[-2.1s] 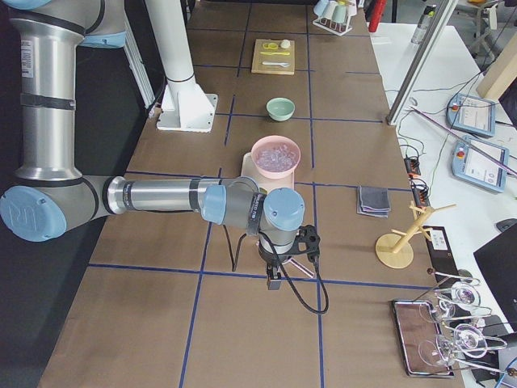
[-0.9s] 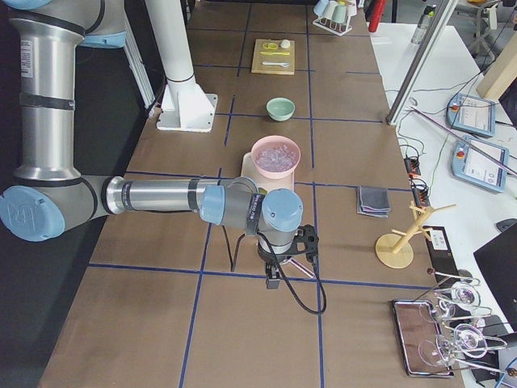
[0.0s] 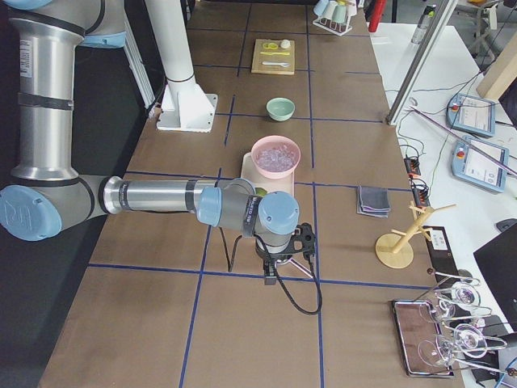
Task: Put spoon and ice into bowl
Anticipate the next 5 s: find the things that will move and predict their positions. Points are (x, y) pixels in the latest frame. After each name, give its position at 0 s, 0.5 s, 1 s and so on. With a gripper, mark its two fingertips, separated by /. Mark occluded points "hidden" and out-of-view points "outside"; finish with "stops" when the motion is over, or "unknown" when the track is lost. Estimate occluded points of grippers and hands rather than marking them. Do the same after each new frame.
white spoon: (276, 64) (276, 64) (276, 64) (276, 64) (276, 64) (276, 64) (276, 69) (273, 83) (272, 95) (271, 104) (272, 107)
left gripper (near arm): (270, 285)/(270, 280) (270, 283)/(270, 279) (270, 282)/(270, 278) (271, 281)/(271, 277) (271, 281)/(271, 277) (271, 281)/(271, 277) (271, 281)/(271, 277) (271, 280)/(271, 276) (271, 280)/(271, 276) (271, 279)/(271, 275) (271, 259)/(271, 255)
right gripper (far arm): outside outside outside (275, 65)/(275, 61) (275, 66)/(275, 62) (276, 66)/(276, 63) (276, 70)/(276, 68) (274, 84)/(274, 82) (273, 96)/(273, 94) (273, 103)/(273, 100) (275, 99)/(275, 95)

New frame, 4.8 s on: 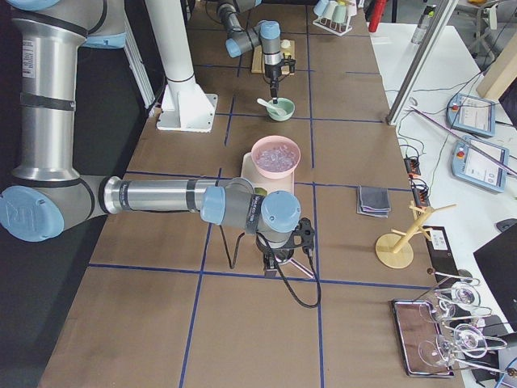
clear ice cube: (274, 163) hidden hidden hidden (274, 163) (274, 160) (273, 143) (273, 127) (275, 112) (277, 105) hidden
left gripper (near arm): (271, 277)/(271, 273) (272, 228)/(272, 225) (273, 180)/(273, 177) (273, 172)/(273, 168) (274, 163)/(274, 160) (273, 163)/(273, 159) (273, 145)/(273, 142) (273, 128)/(273, 125) (275, 113)/(275, 110) (276, 112)/(276, 109) (275, 123)/(275, 120)
right gripper (far arm): (275, 104)/(275, 100) (275, 89)/(275, 86) (275, 74)/(275, 71) (272, 61)/(272, 58) (269, 48)/(269, 46) (269, 48)/(269, 45) (269, 47)/(269, 45) (269, 46)/(269, 44) (269, 42)/(269, 39) (270, 37)/(270, 35) (271, 36)/(271, 34)

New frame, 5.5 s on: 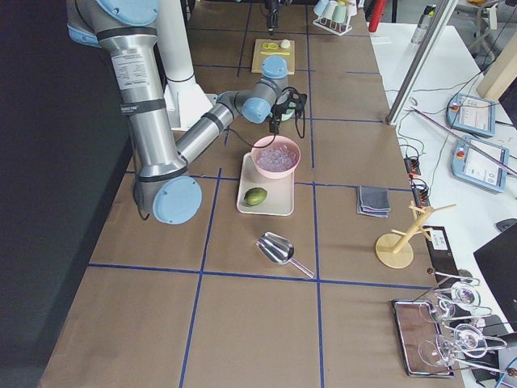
left gripper (near arm): (274, 135)/(274, 132) (270, 201)/(270, 197) (265, 230)/(265, 227) (260, 254)/(260, 251) (254, 278)/(254, 275) (252, 285)/(252, 281) (251, 286)/(251, 282) (251, 285)/(251, 281) (252, 284)/(252, 280) stops
right gripper (far arm): (271, 35)/(271, 32) (278, 16)/(278, 14) outside outside outside outside outside outside outside outside outside

